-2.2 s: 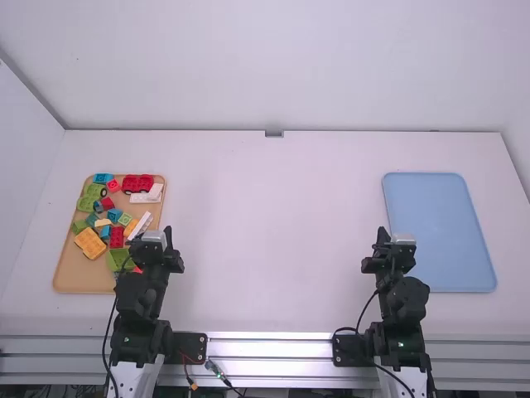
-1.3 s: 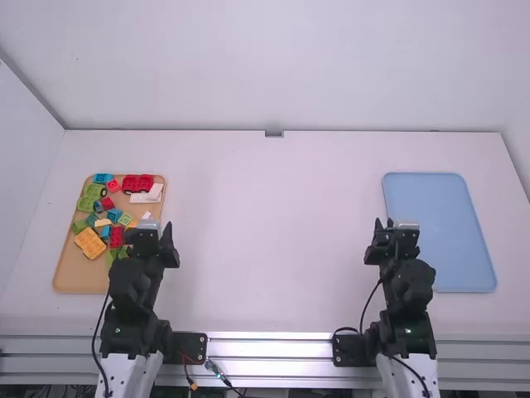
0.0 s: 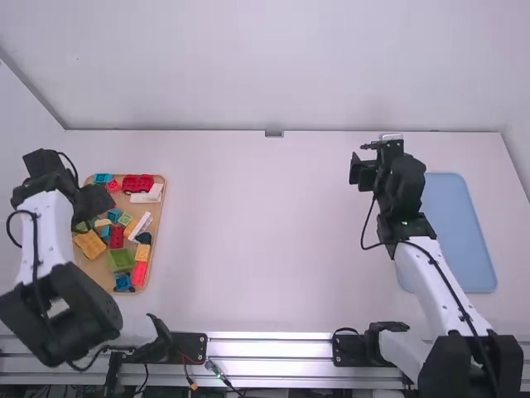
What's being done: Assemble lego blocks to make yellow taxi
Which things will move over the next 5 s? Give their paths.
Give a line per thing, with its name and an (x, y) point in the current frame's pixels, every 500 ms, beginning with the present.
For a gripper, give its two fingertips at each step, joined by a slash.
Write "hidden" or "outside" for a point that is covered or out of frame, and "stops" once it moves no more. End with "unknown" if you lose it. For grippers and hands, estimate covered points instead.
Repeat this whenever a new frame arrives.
yellow wheeled car base: (89, 243) (89, 243) (89, 243) (90, 243) (90, 243) (89, 243) (89, 244) hidden hidden hidden (232, 205)
robot's left gripper: (74, 223)/(106, 204) (62, 251)/(92, 229) (74, 250)/(99, 232) (76, 256)/(101, 238) (75, 257)/(100, 239) (76, 257)/(101, 240) (79, 257)/(103, 241) (83, 254)/(101, 242) (84, 254)/(101, 242) (109, 206)/(130, 201) (227, 207)/(236, 224)
robot's right gripper: (353, 153)/(389, 149) (349, 145)/(388, 141) (350, 144)/(388, 140) (350, 144)/(389, 139) (348, 144)/(387, 139) (347, 144)/(385, 138) (346, 144)/(385, 138) (346, 144)/(384, 139) (346, 145)/(384, 140) (346, 147)/(384, 142) (340, 149)/(377, 142)

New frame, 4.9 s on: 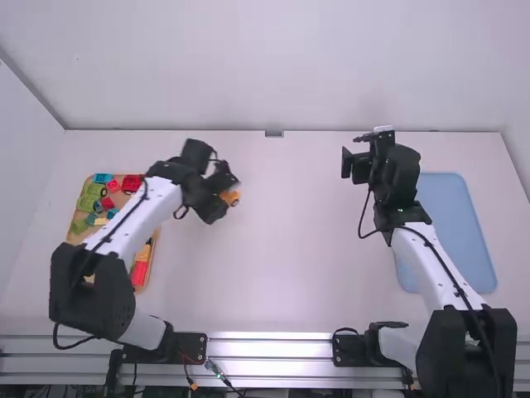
yellow wheeled car base: (225, 198) (260, 231) (272, 247) (268, 252) stops
robot's left gripper: (211, 199)/(224, 214) (266, 229)/(266, 248) (264, 242)/(264, 260) (263, 226)/(263, 258) (177, 186)/(207, 203) (121, 234)/(156, 236) (126, 251)/(150, 253) (130, 248)/(150, 251) (134, 250)/(150, 252) stops
robot's right gripper: (342, 148)/(379, 142) (337, 150)/(373, 143) (337, 151)/(373, 144) (337, 151)/(373, 143) (337, 148)/(374, 140) (339, 140)/(376, 133) (328, 137)/(365, 128) stops

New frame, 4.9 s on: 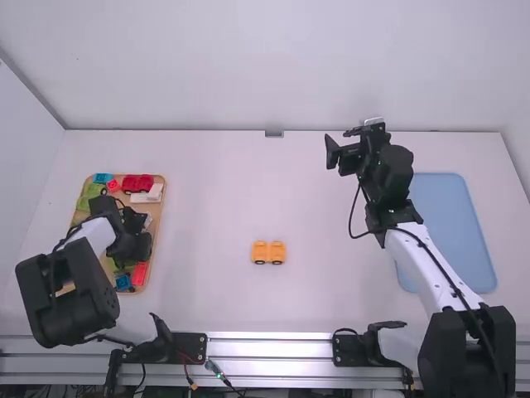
small yellow block: hidden hidden hidden hidden hidden hidden hidden (183, 178) (210, 176) (238, 174) (260, 173)
green dump-bed piece: (120, 262) (119, 263) (119, 263) (115, 263) (99, 270) (98, 271) (98, 271) hidden hidden hidden (98, 271)
robot's left gripper: (136, 252)/(151, 254) (137, 253)/(150, 254) (138, 254)/(148, 254) (138, 255)/(149, 256) (134, 255)/(151, 255) (140, 255)/(150, 255) (132, 233)/(141, 232) (199, 171)/(207, 176) (255, 166)/(259, 174) (261, 169)/(263, 177) (262, 173)/(264, 182)
robot's right gripper: (326, 136)/(363, 127) (323, 136)/(360, 125) (322, 136)/(359, 125) (321, 136)/(358, 124) (321, 136)/(358, 124) (321, 134)/(358, 123) (320, 135)/(356, 124) (299, 140)/(326, 124) (280, 159)/(286, 134) (267, 179)/(264, 153) (263, 180)/(259, 166)

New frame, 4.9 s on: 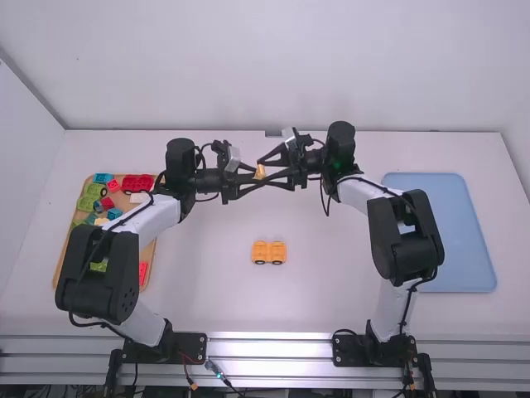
small yellow block: (260, 172) (260, 173) (268, 176) (309, 199) (315, 233) (307, 248) (305, 248) stops
robot's left gripper: (262, 173)/(264, 182) (262, 173)/(264, 182) (258, 165)/(266, 193) (247, 160)/(263, 183) (243, 156)/(261, 178) (243, 160)/(261, 181) (242, 162)/(261, 183) (242, 163)/(260, 184) (242, 163)/(260, 184) (242, 163)/(260, 184) (248, 174)/(261, 198)
robot's right gripper: (263, 181)/(259, 164) (261, 178)/(259, 169) (268, 164)/(268, 158) (303, 195)/(310, 195) (310, 227)/(319, 228) (310, 241)/(316, 248) (305, 242)/(308, 251) (306, 236)/(310, 260) (311, 198)/(321, 226) (302, 182)/(330, 173) (297, 216)/(312, 188)

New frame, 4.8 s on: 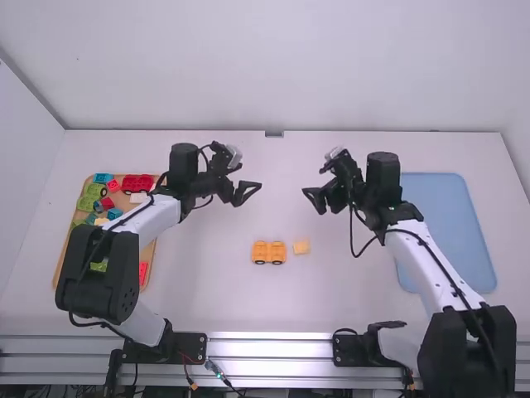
small yellow block: (301, 247) (301, 247) (301, 247) (301, 247) (301, 245) (301, 245) (296, 247) (285, 247) (276, 244) (279, 240) (280, 238)
robot's left gripper: (242, 165)/(260, 185) (256, 194)/(259, 225) (267, 211)/(264, 244) (265, 217)/(264, 250) (262, 217)/(264, 249) (263, 225)/(266, 256) (265, 234)/(268, 265) (268, 243)/(268, 261) (269, 239)/(269, 257) (269, 232)/(270, 251) (268, 234)/(270, 252)
robot's right gripper: (303, 190)/(328, 170) (302, 243)/(303, 210) (299, 247)/(299, 217) (301, 258)/(299, 229) (299, 251)/(298, 237) (299, 253)/(298, 244) (295, 251)/(293, 242) (283, 254)/(282, 244) (277, 248)/(276, 238) stops

